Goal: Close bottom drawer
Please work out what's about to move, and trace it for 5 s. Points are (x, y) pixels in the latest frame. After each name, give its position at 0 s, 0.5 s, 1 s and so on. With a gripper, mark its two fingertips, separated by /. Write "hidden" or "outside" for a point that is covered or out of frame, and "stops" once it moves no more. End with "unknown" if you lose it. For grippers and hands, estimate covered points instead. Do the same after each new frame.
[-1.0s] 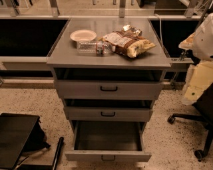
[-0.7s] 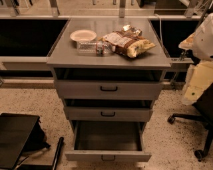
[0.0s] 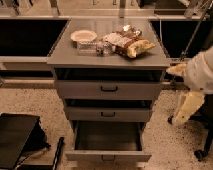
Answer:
white robot gripper with yellow fingers: (167, 71)/(175, 124) (155, 104)/(165, 151) (151, 136)/(160, 169) outside outside outside outside outside outside outside outside

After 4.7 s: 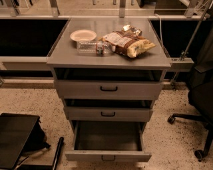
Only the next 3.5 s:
gray drawer with black handle: (108, 142) (108, 142) (108, 142) (108, 142) (108, 142) (108, 136) (108, 131) (108, 128)
white robot gripper with yellow fingers: outside outside outside outside (141, 159)/(144, 169) (139, 153)/(142, 169) (135, 147)/(137, 168) (129, 141)/(131, 165)

